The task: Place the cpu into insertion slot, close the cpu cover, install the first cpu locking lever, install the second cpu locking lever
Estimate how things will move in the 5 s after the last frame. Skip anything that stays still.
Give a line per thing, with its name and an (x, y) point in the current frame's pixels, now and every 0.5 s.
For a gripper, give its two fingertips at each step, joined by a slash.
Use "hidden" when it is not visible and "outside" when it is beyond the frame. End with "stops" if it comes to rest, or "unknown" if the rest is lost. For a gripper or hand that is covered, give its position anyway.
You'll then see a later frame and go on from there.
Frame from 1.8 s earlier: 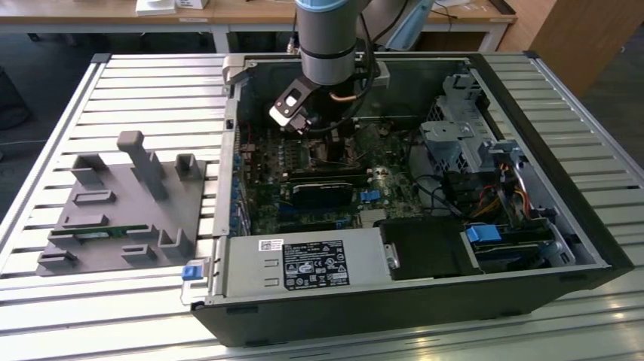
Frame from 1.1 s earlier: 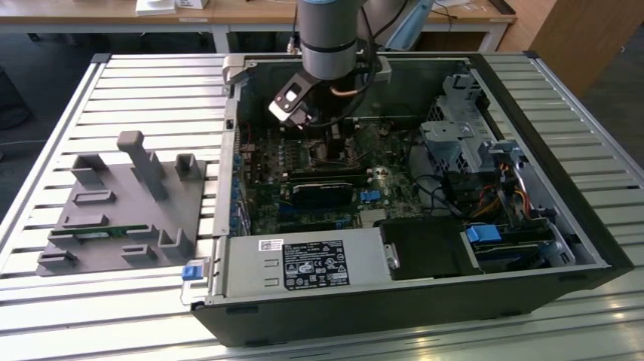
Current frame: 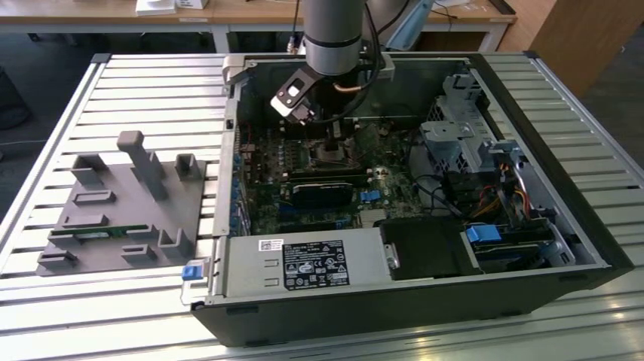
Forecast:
gripper: (331, 156)/(330, 155) (331, 155)/(330, 155) (330, 155)/(330, 154) (331, 153)/(330, 153) (331, 152)/(331, 151) (331, 149)/(331, 148) (331, 144)/(331, 143) (331, 138)/(331, 137) (331, 137)/(331, 137) (331, 139)/(331, 138) (336, 139)/(336, 138)

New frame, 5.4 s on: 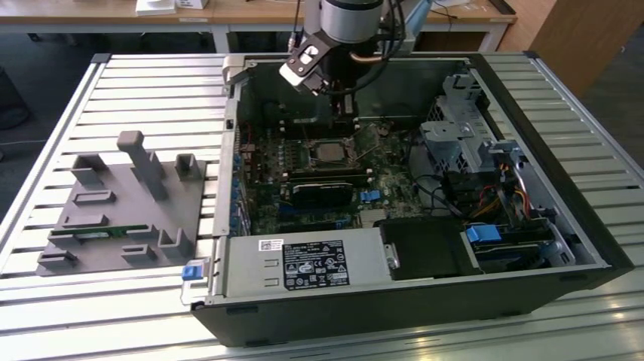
gripper: (337, 136)/(337, 135) (338, 135)/(338, 134) (343, 135)/(343, 134) (349, 135)/(349, 134) (352, 135)/(352, 134) (360, 135)/(360, 134) (365, 135)/(364, 134) (370, 135)/(369, 134) (374, 135)/(373, 134) (377, 135)/(377, 134) (380, 135)/(380, 135)

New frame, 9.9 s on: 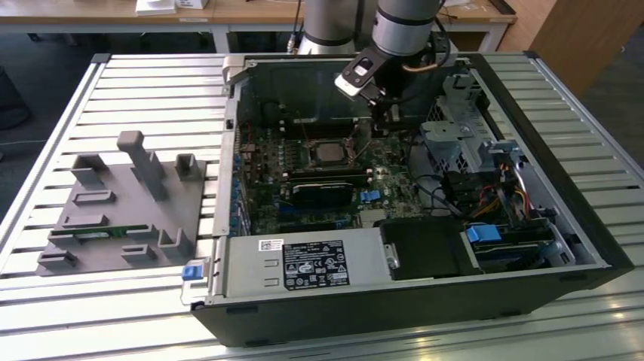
metal CPU socket cover: (361, 138) (359, 138) (356, 137) (353, 136) (349, 136) (340, 142) (331, 150) stops
gripper: (374, 143)/(374, 142) (370, 143)/(370, 142) (366, 143)/(366, 142) (362, 143)/(362, 143) (358, 144)/(358, 143) (354, 144)/(354, 143) (352, 145)/(352, 144) (351, 146)/(351, 146) (349, 148)/(348, 147) (345, 148)/(345, 147) (342, 149)/(341, 148)

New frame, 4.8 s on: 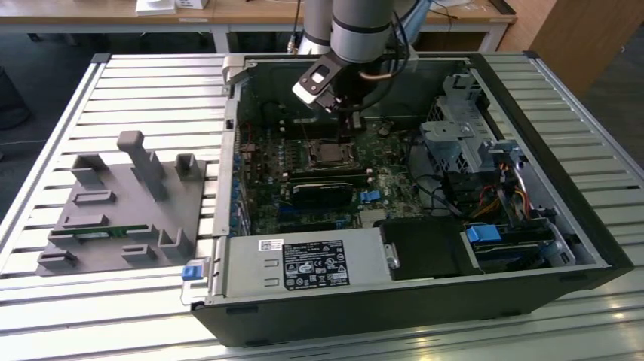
gripper: (343, 149)/(342, 148) (340, 149)/(340, 149) (338, 150)/(338, 149) (335, 151)/(335, 150) (331, 152)/(331, 151) (328, 152)/(328, 152) (325, 154)/(325, 153) (323, 155)/(323, 155) stops

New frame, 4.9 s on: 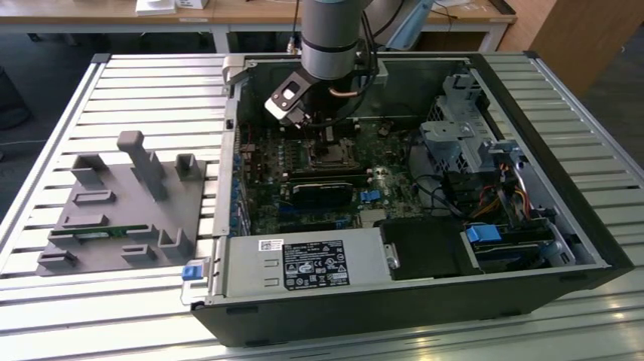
gripper: (321, 159)/(320, 158) (320, 160)/(320, 159) (320, 160)/(320, 159) (320, 160)/(320, 159) (321, 158)/(321, 157) (321, 157)/(321, 156) (322, 154)/(322, 154) (324, 153)/(324, 152) (329, 153)/(328, 152) stops

